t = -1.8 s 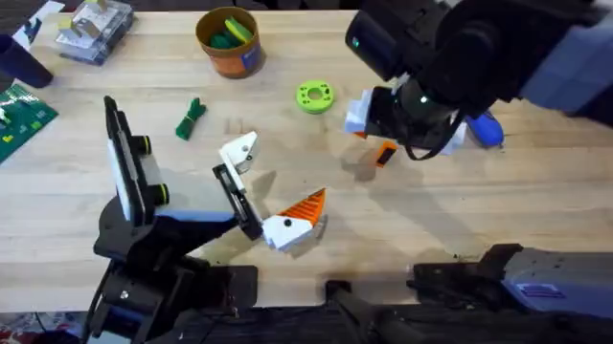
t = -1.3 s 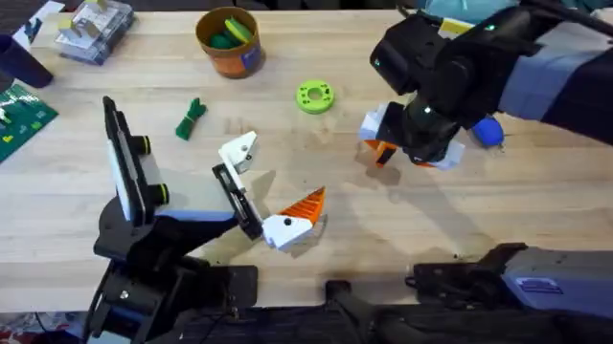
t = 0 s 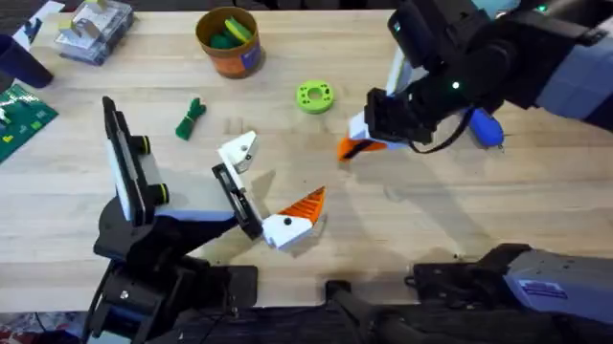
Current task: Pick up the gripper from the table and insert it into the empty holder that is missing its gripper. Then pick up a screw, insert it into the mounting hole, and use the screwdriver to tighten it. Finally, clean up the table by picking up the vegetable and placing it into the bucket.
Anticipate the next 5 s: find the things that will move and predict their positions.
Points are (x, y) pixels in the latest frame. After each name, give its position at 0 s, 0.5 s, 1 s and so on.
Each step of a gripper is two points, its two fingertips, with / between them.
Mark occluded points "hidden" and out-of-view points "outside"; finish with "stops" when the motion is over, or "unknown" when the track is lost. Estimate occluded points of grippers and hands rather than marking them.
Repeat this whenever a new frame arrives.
orange gripper finger with black pad: (351, 149) (296, 154) (280, 144) (273, 147) (270, 147) (266, 143) (256, 143) (251, 142) stops
robot's left gripper: (292, 144)/(324, 189) (292, 144)/(324, 189) (292, 144)/(323, 188) (290, 142)/(322, 185) (289, 141)/(322, 184) (288, 141)/(321, 182) (285, 138)/(319, 178) (279, 134)/(315, 172) stops
robot's right gripper: (356, 144)/(356, 144) (304, 153)/(304, 153) (296, 138)/(296, 138) (288, 143)/(288, 143) (286, 142)/(286, 142) (279, 135)/(279, 135) (262, 142)/(262, 142) (255, 136)/(255, 136) stops

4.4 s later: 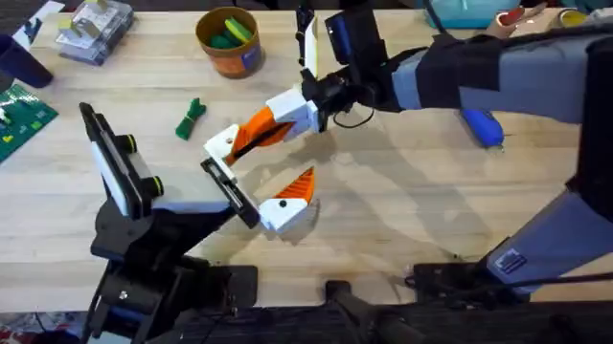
orange gripper finger with black pad: (247, 142) (248, 142) (251, 144) (260, 148) stops
robot's left gripper: (278, 133)/(314, 171) (278, 133)/(314, 170) (280, 135)/(316, 173) (288, 141)/(321, 183) stops
robot's right gripper: (251, 137)/(251, 137) (251, 137)/(251, 138) (243, 142)/(246, 147) (230, 142)/(246, 161) (273, 80)/(287, 106) (289, 49)/(308, 78) (308, 75)/(342, 74) (324, 89)/(335, 87) (322, 92)/(331, 91) stops

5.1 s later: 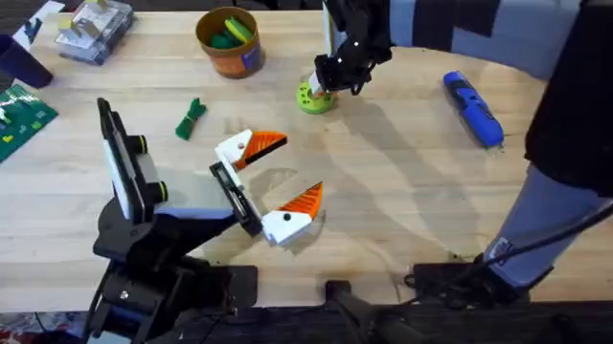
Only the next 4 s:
small black screw: (327, 91) (326, 91) (324, 81) (322, 70) (321, 60) (261, 113) (240, 145) stops
robot's right gripper: (322, 92)/(328, 91) (322, 91)/(327, 90) (324, 89)/(324, 89) (332, 76)/(332, 76) (319, 53)/(319, 53) (259, 104)/(259, 104) (237, 136)/(237, 136) stops

